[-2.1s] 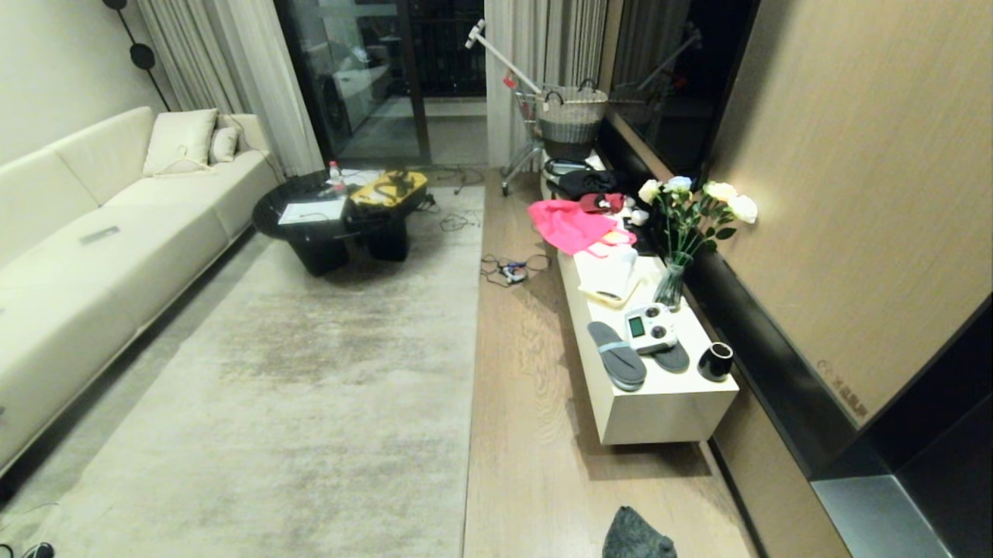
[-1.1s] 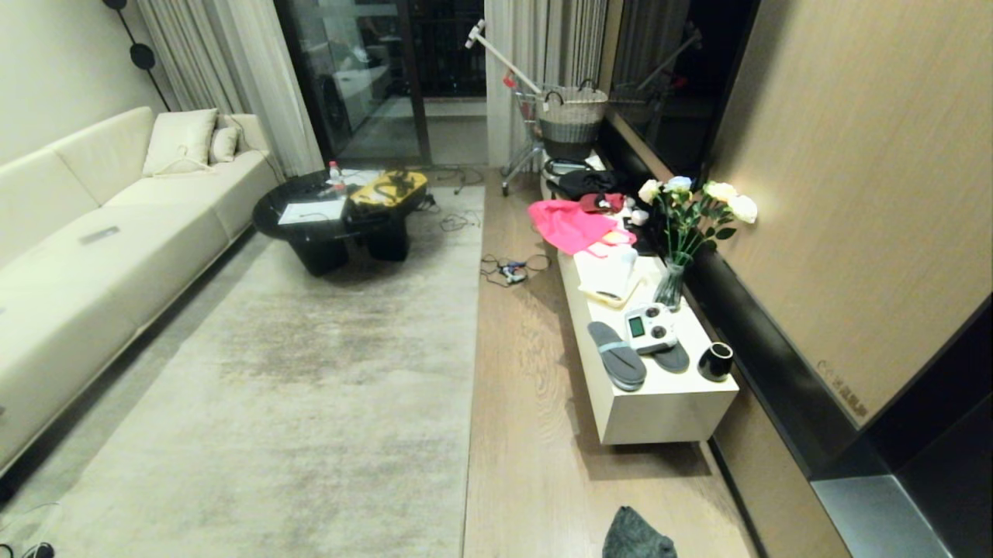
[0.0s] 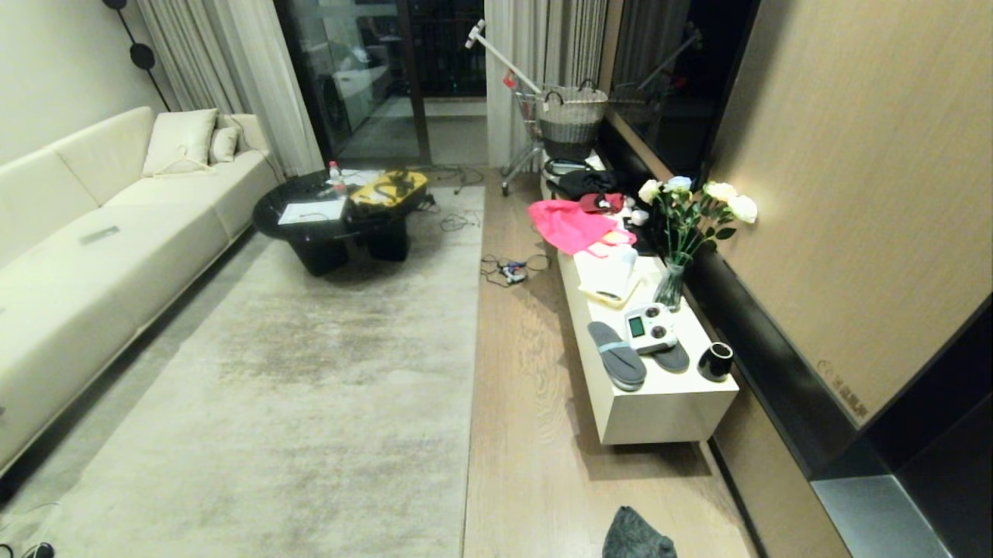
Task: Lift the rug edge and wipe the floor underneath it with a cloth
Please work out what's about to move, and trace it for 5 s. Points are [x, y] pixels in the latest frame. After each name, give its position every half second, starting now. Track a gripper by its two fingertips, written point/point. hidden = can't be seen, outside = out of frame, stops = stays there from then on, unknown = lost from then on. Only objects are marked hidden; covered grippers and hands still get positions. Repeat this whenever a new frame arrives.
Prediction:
dark gray cloth: [641, 549] [641, 549] [642, 546] [644, 542] [645, 538] [648, 531] [654, 521] [661, 512] [669, 502] stops

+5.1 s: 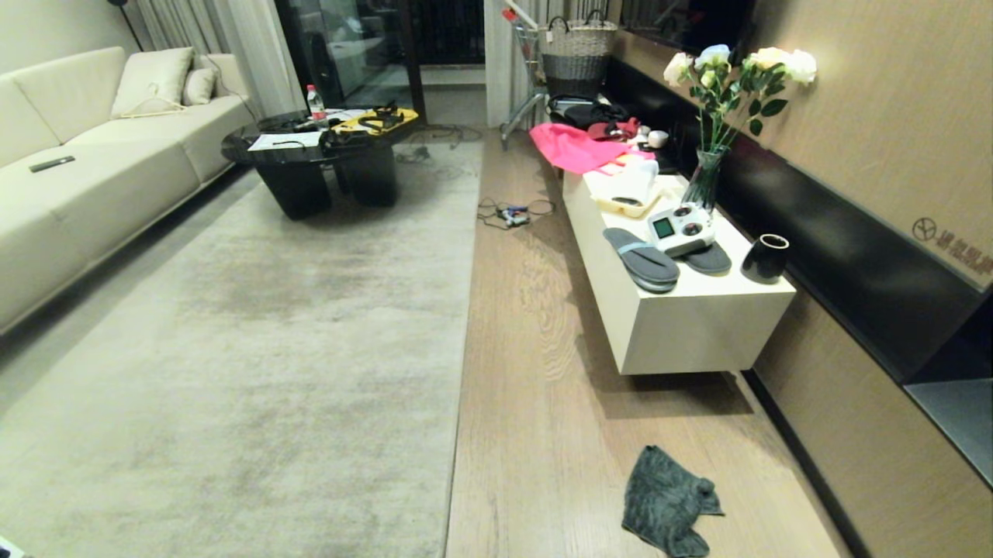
dark gray cloth: [670, 501] [670, 501] [670, 501] [670, 501] [670, 501] [670, 495] [670, 486] [670, 476] [671, 454] [674, 431] [678, 410]

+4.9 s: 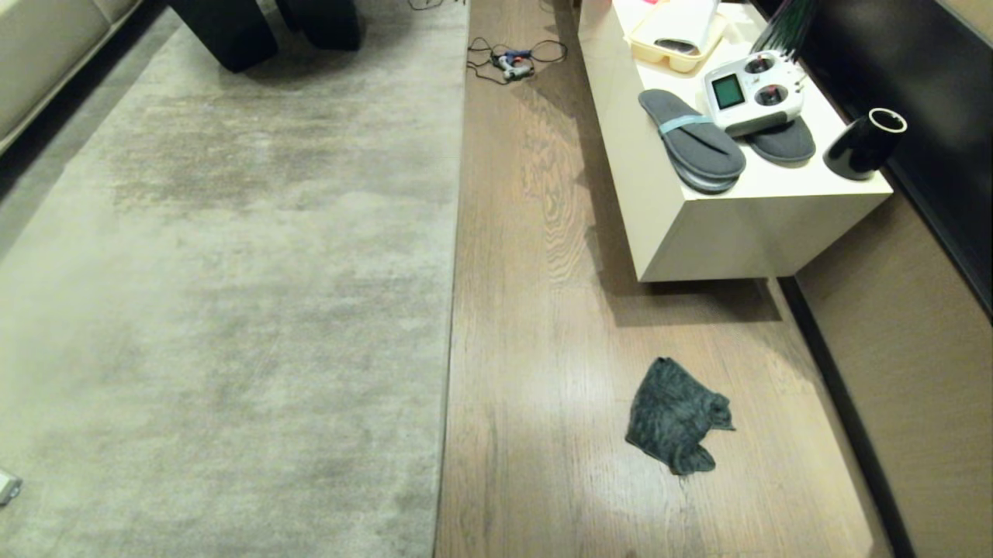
dark gray cloth: [677, 415] [683, 395] [689, 374] [696, 354] [708, 333] [724, 313] [740, 295] [757, 282] [757, 282] [765, 276] [768, 274]

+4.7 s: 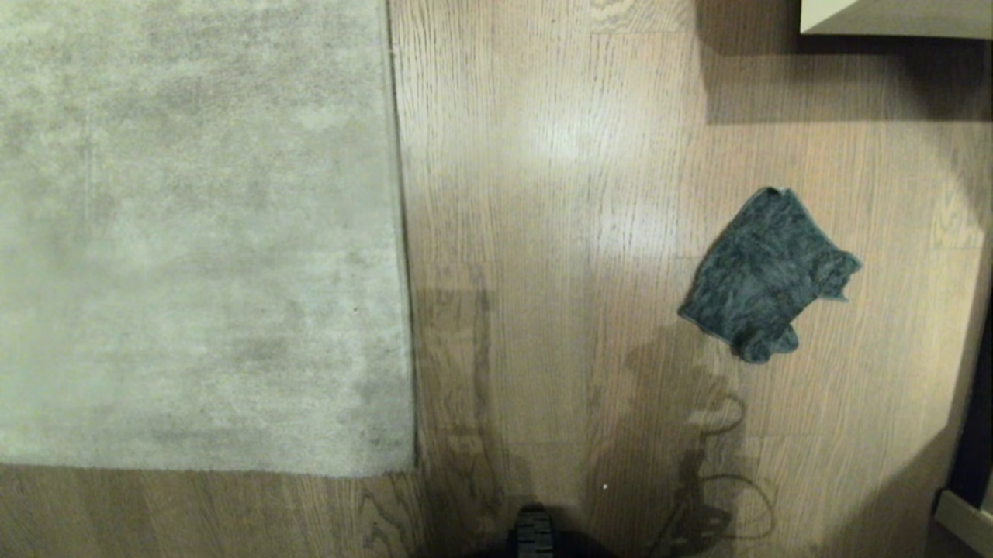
robot's right gripper: outside outside outside outside outside outside outside outside outside [901, 401]/[903, 401] [878, 413]/[880, 412]

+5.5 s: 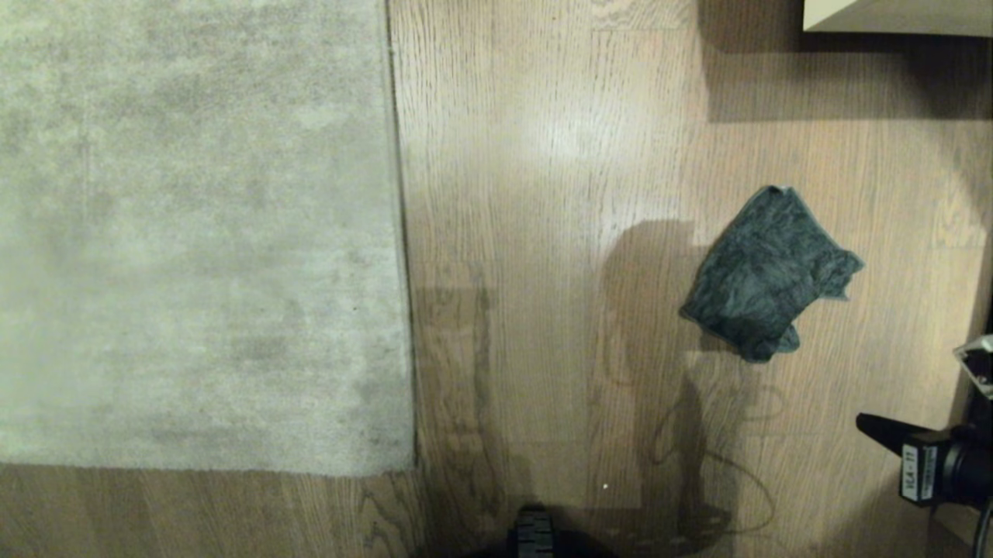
robot's right gripper: [866, 420]/[868, 420] [855, 413]/[857, 413] [847, 404]/[849, 404] [825, 395]/[853, 393] [779, 380]/[829, 374] [727, 353]/[779, 346] [734, 303]/[794, 312] [784, 291]/[855, 303] [802, 308]/[876, 320] [800, 309]/[873, 322] [789, 306]/[859, 319]

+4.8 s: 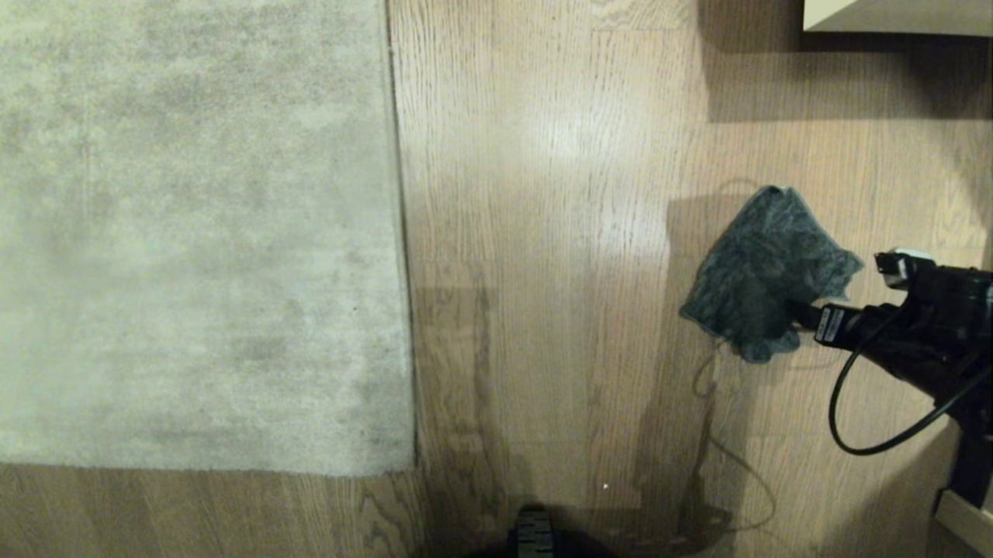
dark gray cloth: [768, 274] [768, 274] [768, 274] [768, 275] [770, 277] [770, 277] [772, 275] [786, 269] [842, 269] [916, 320] [957, 375]
robot's right gripper: [798, 305]/[869, 318] [763, 300]/[829, 313] [754, 292]/[818, 303] [766, 294]/[801, 300] [782, 296]/[784, 297] [782, 294]/[785, 294] [787, 292]/[790, 292] [812, 281]/[814, 281] [875, 274]/[879, 275] [962, 332]/[966, 332] outside

